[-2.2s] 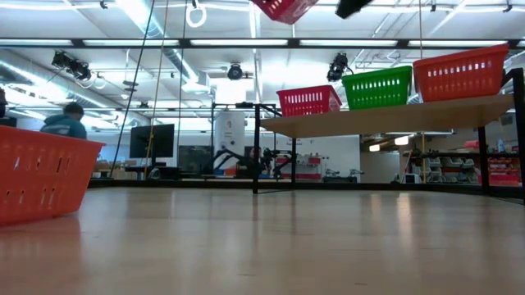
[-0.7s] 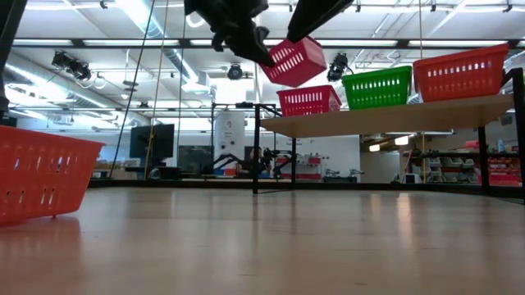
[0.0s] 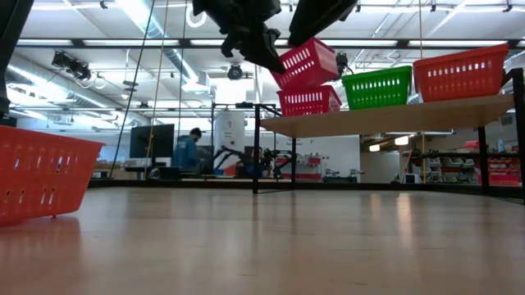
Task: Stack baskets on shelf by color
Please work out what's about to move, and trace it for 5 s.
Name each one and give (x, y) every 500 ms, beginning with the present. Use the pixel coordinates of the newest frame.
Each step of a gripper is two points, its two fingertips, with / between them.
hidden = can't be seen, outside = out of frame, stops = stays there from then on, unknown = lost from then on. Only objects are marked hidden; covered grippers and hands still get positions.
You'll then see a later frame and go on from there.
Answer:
red plastic basket: (303, 65) (300, 80) (302, 87) (304, 94) stops
left gripper: (281, 74)/(285, 70) (279, 77)/(284, 72) (267, 69)/(272, 65) (256, 62)/(260, 58) (236, 52)/(240, 47) (218, 52)/(221, 46) (196, 66)/(204, 51) (147, 82)/(166, 52) (74, 91)/(94, 71) (28, 93)/(48, 83) outside
right gripper: (290, 42)/(296, 46) (290, 43)/(297, 47) (277, 39)/(286, 48) (264, 35)/(274, 49) (284, 47)/(295, 61) (399, 44)/(409, 52) (514, 20)/(522, 26) outside outside (402, 27)/(411, 32) (408, 56)/(421, 60)

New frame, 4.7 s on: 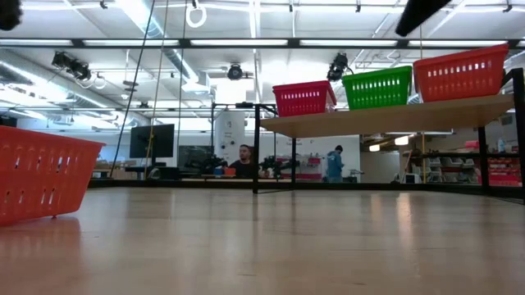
right gripper: (395, 32)/(404, 37) (417, 71)/(432, 76) (416, 68)/(430, 72) (422, 66)/(435, 70) (427, 64)/(439, 68) (429, 62)/(441, 66) (428, 60)/(440, 65) (427, 59)/(438, 63) (428, 59)/(439, 63) (430, 59)/(441, 64) (408, 63)/(417, 69)

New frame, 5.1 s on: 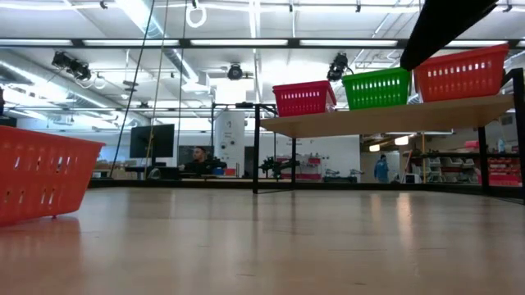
green plastic basket: hidden (333, 3) (351, 11) (351, 24) (364, 33) (367, 53) (371, 72) (373, 83) stops
left gripper: outside (311, 4)/(313, 0) (334, 14)/(337, 9) (335, 30)/(338, 25) (349, 40)/(352, 34) (348, 43)/(351, 37) (342, 24)/(344, 18) outside outside outside outside
right gripper: (400, 65)/(409, 70) (372, 49)/(383, 66) (377, 13)/(387, 44) (336, 32)/(352, 57) (319, 31)/(337, 58) (326, 22)/(347, 51) (357, 16)/(379, 49) (439, 0)/(454, 38) outside outside outside

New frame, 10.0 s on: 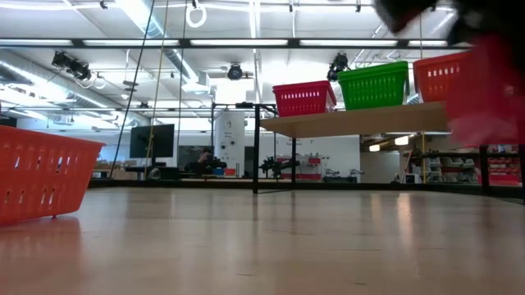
red plastic basket: (497, 92) (365, 51) (318, 40) (307, 37) (310, 52) (314, 64) (313, 68) (311, 76) (306, 86) (304, 93) (304, 93)
right gripper: (450, 44)/(458, 43) (333, 45)/(339, 43) (294, 46)/(298, 45) (287, 47)/(291, 46) (289, 61)/(293, 60) (290, 70)/(294, 69) (290, 72)/(294, 71) (291, 74)/(296, 74) (291, 69)/(298, 71) (295, 57)/(304, 61) (308, 34)/(315, 39)

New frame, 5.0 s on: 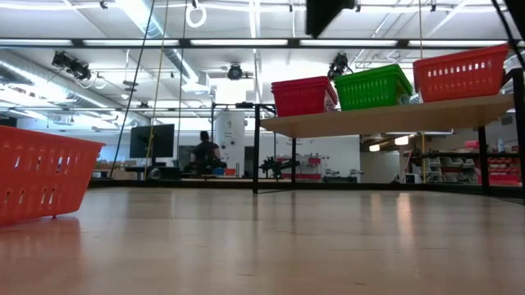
green plastic basket: (372, 85) (372, 85) (372, 85) (371, 85) (375, 84) (373, 81) (370, 77) (366, 72) (365, 76) (366, 81) (366, 82)
right gripper: (308, 34)/(315, 39) (361, 65)/(368, 66) (366, 76)/(370, 75) (373, 74)/(377, 73) (381, 74)/(386, 73) (380, 70)/(384, 69) (376, 64)/(380, 63) (372, 59)/(376, 58) (368, 47)/(373, 50) (363, 34)/(371, 43) (396, 22)/(403, 33)

